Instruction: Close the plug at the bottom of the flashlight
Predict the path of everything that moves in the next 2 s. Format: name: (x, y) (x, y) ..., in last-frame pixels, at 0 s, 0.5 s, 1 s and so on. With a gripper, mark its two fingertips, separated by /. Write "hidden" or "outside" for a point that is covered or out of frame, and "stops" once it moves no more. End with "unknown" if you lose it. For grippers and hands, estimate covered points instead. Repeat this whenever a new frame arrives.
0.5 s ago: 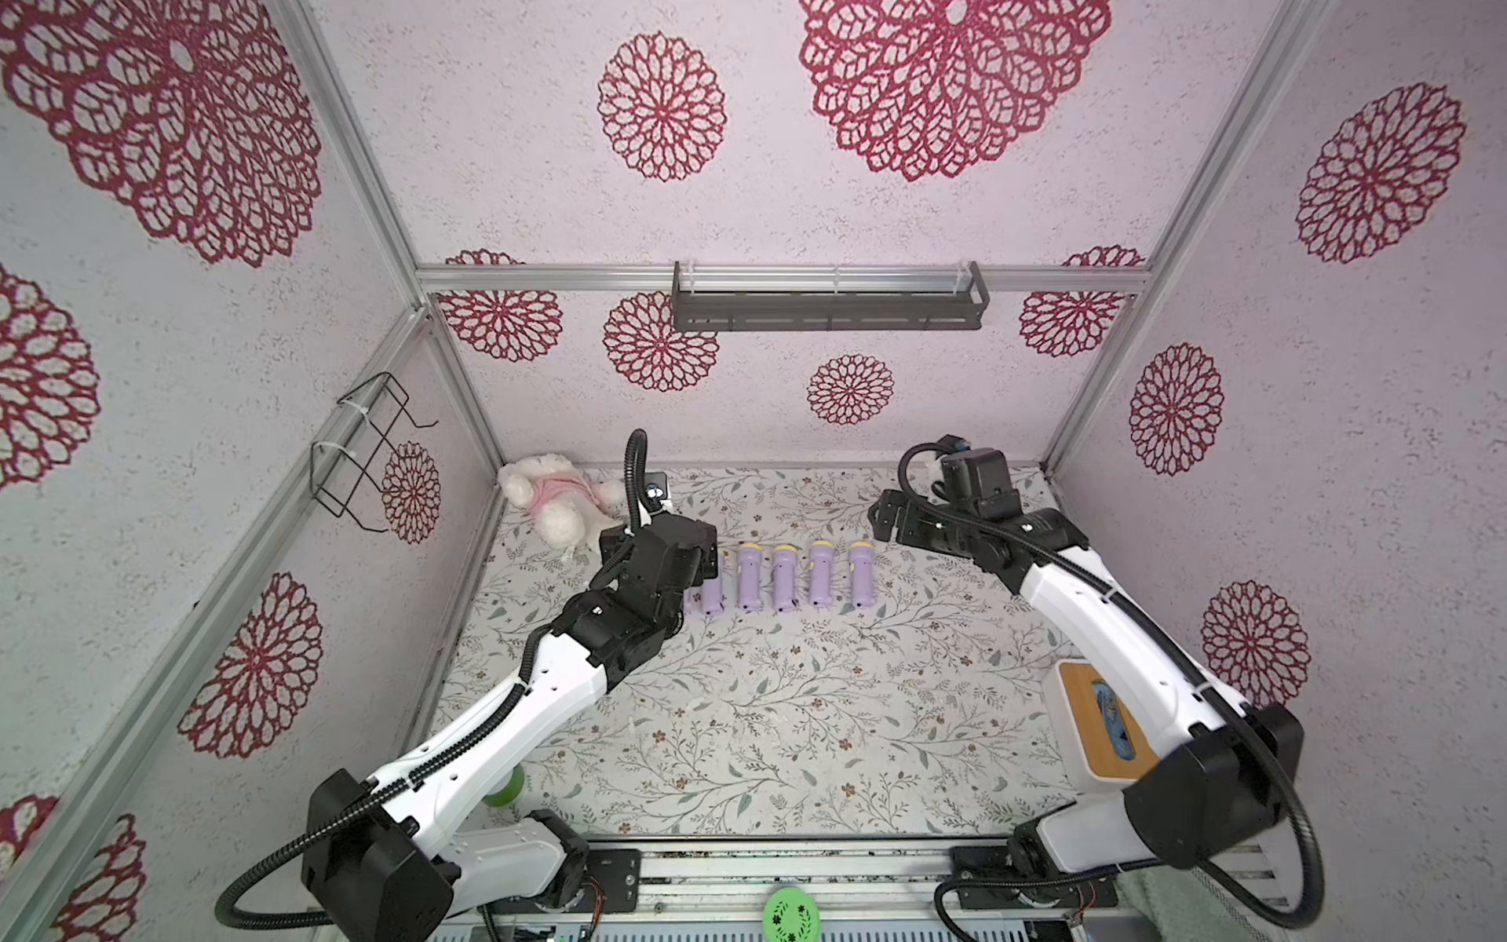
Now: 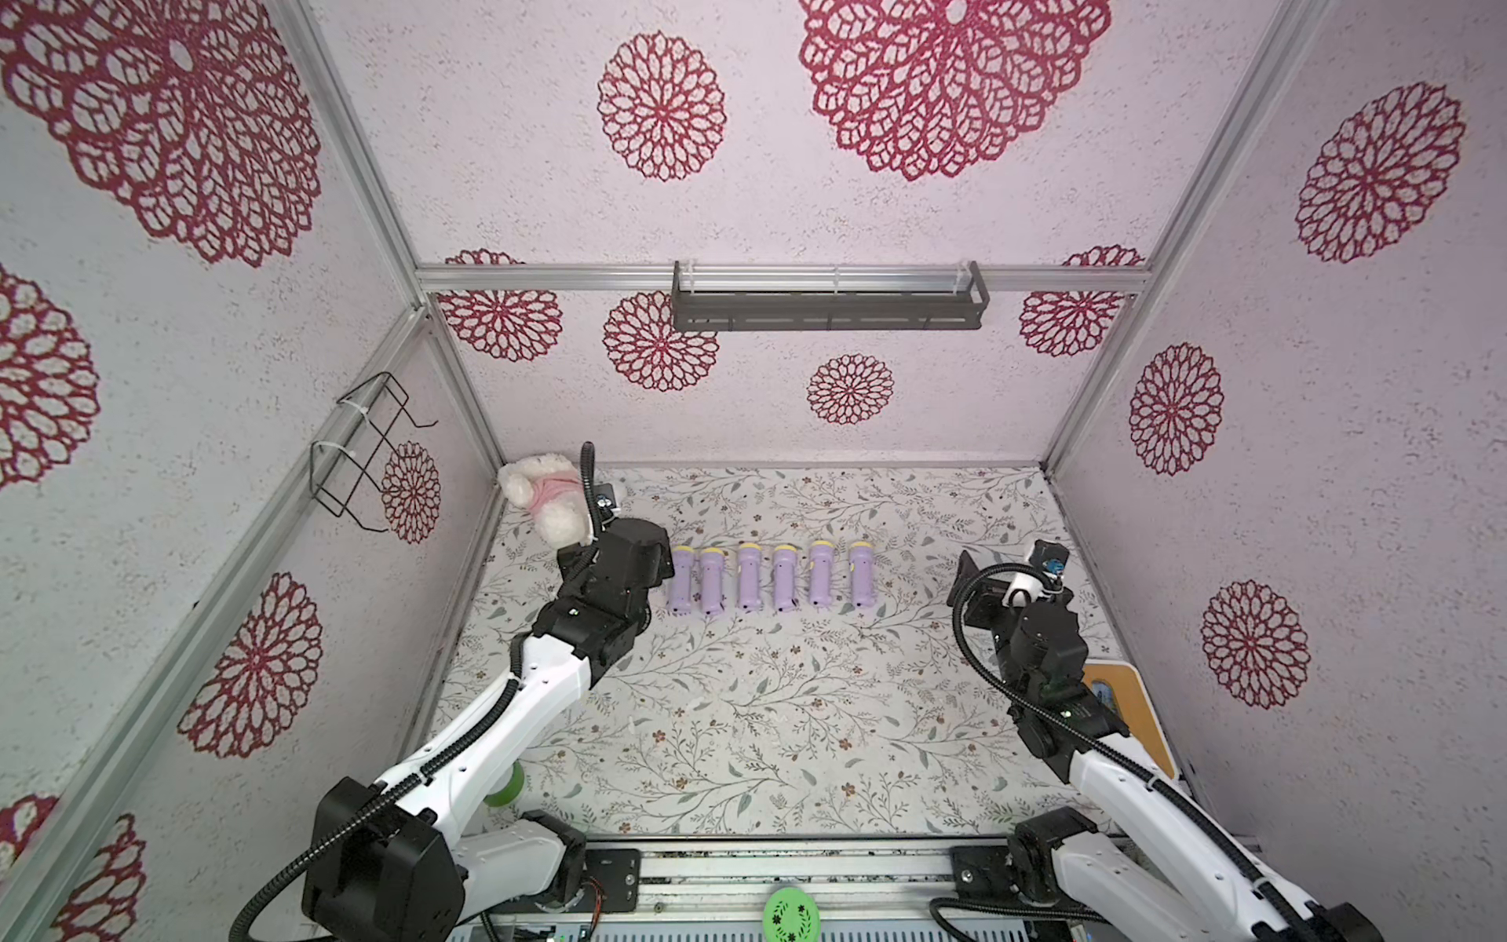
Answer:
robot's left gripper: (580, 548)/(645, 533) (511, 579)/(570, 556) (501, 587)/(560, 567) (520, 597)/(577, 583) (512, 593)/(569, 576)
robot's right gripper: (965, 555)/(1031, 568) (1011, 596)/(1074, 620) (989, 602)/(1050, 618) stops

